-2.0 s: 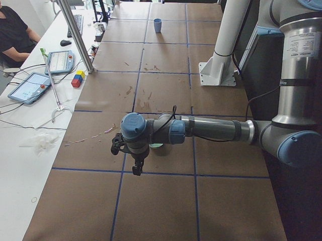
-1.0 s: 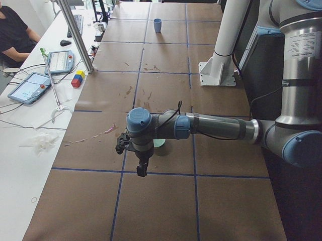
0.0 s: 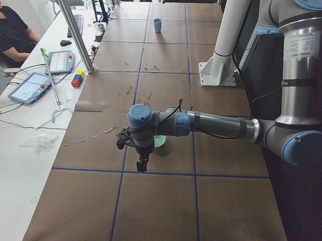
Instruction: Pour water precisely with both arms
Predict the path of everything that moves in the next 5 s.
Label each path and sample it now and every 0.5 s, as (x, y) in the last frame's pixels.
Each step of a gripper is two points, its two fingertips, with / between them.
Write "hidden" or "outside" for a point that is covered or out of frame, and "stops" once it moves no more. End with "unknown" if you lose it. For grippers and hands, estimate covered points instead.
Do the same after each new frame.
light green bowl: (156, 140) (156, 140) (156, 140) (156, 140) (156, 140) (156, 139) (155, 138) (155, 137) (153, 115) (156, 94) (161, 73)
robot's left gripper: (145, 170)/(151, 153) (146, 163)/(150, 146) (149, 151)/(151, 136) (151, 150)/(153, 136) (154, 153)/(156, 140) (156, 155)/(157, 143) (156, 155)/(158, 144) (154, 145)/(155, 144) (150, 122)/(150, 122) (156, 95)/(156, 94) (163, 79)/(163, 79)

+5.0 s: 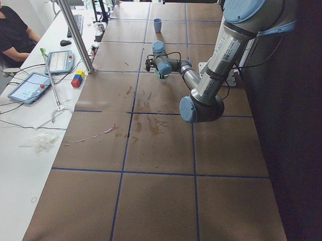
robot's left gripper: (163, 79)/(163, 79) (163, 75)/(163, 75) (162, 74)/(162, 72) (160, 74)/(160, 65) (160, 75)/(159, 65) (160, 79)/(159, 69) (162, 87)/(161, 76) (161, 96)/(160, 85) stops
robot's right gripper: (164, 3)/outside (164, 3)/outside (164, 3)/outside (164, 5)/(162, 2) (166, 8)/(165, 5) (172, 15)/(170, 11) (174, 18)/(172, 14) (173, 21)/(172, 17) (169, 21)/(169, 17) (168, 23)/(167, 18) (166, 24)/(166, 18)

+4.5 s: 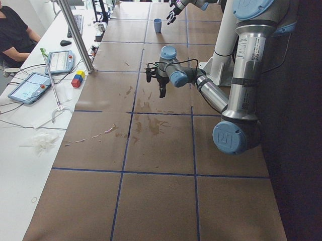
robot's right gripper: (168, 23)/(167, 18) (166, 24)/(166, 18) (164, 25)/(164, 19) (163, 27)/(163, 21) (163, 27)/(162, 22) (162, 26)/(161, 20) (160, 24)/(159, 18) (160, 25)/(159, 19) (158, 27)/(158, 21) stops

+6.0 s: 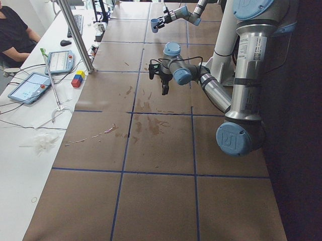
blue cup: (154, 26) (152, 28) (156, 36) (160, 44) (162, 49) (161, 50) stops
robot's right gripper: (154, 27)/(154, 22) (152, 29)/(152, 24) (156, 38)/(155, 32) (161, 48)/(159, 41) (163, 55)/(161, 47) (162, 56)/(160, 47) (161, 55)/(159, 46) stops

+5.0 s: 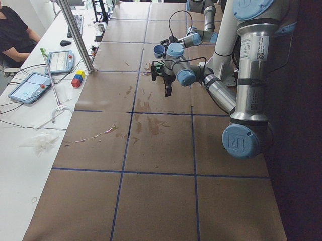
blue cup: (159, 51) (158, 46) (157, 40) (156, 35) (157, 29) (159, 24) (160, 23) (160, 24) stops
robot's right gripper: (160, 57)/(158, 48) (158, 52)/(157, 45) (157, 44)/(157, 38) (155, 36)/(155, 31) (155, 28)/(155, 23) (158, 23)/(158, 18) (159, 23)/(159, 19) (159, 24)/(160, 20) (160, 26)/(160, 21) stops

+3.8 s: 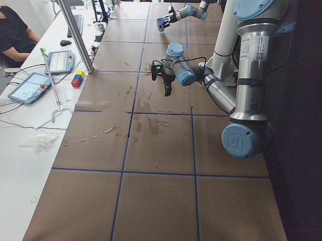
robot's left gripper: (166, 96)/(165, 84) (166, 96)/(165, 85) (166, 96)/(165, 84) (166, 95)/(165, 84) (167, 95)/(166, 84) (167, 95)/(165, 83) (167, 88)/(164, 77) (168, 82)/(166, 72) (166, 79)/(164, 69) (164, 76)/(162, 68) (165, 76)/(163, 70)
robot's right gripper: (160, 26)/(160, 21) (160, 26)/(161, 21) (161, 27)/(161, 21) (163, 25)/(163, 20) (163, 21)/(163, 16) (163, 19)/(163, 13) (161, 15)/(160, 10) (156, 8)/(156, 3) outside outside outside

